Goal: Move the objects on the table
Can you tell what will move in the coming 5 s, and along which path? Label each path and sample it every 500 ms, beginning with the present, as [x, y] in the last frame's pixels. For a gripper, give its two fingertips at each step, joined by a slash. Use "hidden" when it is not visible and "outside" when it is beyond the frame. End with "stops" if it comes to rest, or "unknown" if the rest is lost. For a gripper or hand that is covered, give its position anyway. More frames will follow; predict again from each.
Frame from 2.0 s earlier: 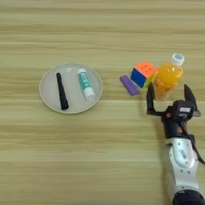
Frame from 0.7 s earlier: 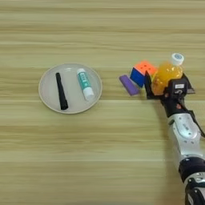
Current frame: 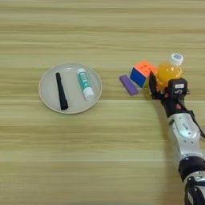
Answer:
orange juice bottle: [166, 78] [191, 82] [200, 86] stops
black two-finger gripper: [151, 70]/[175, 71] [176, 74]/[201, 75] [186, 77]/[203, 78] [182, 76]/[203, 78] [185, 70]/[203, 73] [192, 61]/[203, 64] [200, 52]/[203, 55] [167, 44]/[203, 43] [137, 49]/[172, 44] [125, 59]/[155, 53] [131, 69]/[160, 66]

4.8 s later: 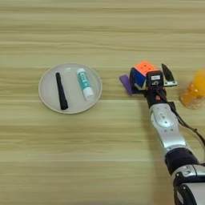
Rubik's cube: [144, 74] [144, 74] [144, 74] [144, 73] [144, 73] [153, 79] [164, 87] [165, 89] [163, 89] stops
black two-finger gripper: [133, 68]/[162, 63] [129, 72]/[158, 69] [129, 69]/[157, 67] [130, 67]/[156, 66] [131, 66]/[156, 65] [139, 72]/[164, 71] [148, 80]/[176, 80] [143, 83]/[175, 81] [133, 77]/[164, 71] [124, 73]/[155, 65] [120, 77]/[150, 70]

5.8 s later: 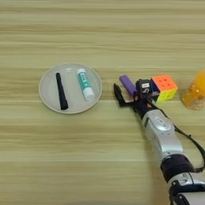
purple rectangular block: [129, 85] [128, 85] [126, 86] [125, 86] [128, 86] [142, 80] [163, 75] [168, 80] [164, 80] stops
black two-finger gripper: [114, 83]/[141, 79] [115, 81]/[134, 78] [117, 80]/[128, 78] [118, 81]/[127, 79] [122, 81]/[130, 79] [136, 75]/[145, 72] [156, 69]/[166, 67] [161, 74]/[172, 73] [157, 76]/[168, 74] [154, 69]/[175, 68] [141, 57]/[172, 52]

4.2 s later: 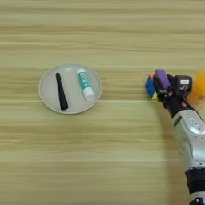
green and white glue stick: [86, 85] [86, 85] [86, 85] [86, 84] [86, 83] [85, 83] [86, 82] [84, 81] [87, 78] [91, 73] [108, 65]
round grey plate: [70, 88] [70, 88] [70, 88] [71, 88] [71, 87] [70, 88] [71, 87] [72, 86] [74, 87] [74, 90] [75, 91]
black marker pen: [62, 91] [62, 91] [62, 91] [62, 90] [65, 89] [69, 90] [72, 89] [75, 88] [79, 89] [76, 92] [78, 93]
black two-finger gripper: [154, 75]/[168, 74] [154, 66]/[179, 64] [132, 51]/[167, 43] [98, 69]/[127, 58] [71, 84]/[94, 70] [71, 85]/[94, 70] [74, 84]/[91, 73] [78, 82]/[87, 76] [81, 79]/[91, 74] [85, 74]/[94, 68] [101, 65]/[111, 60]

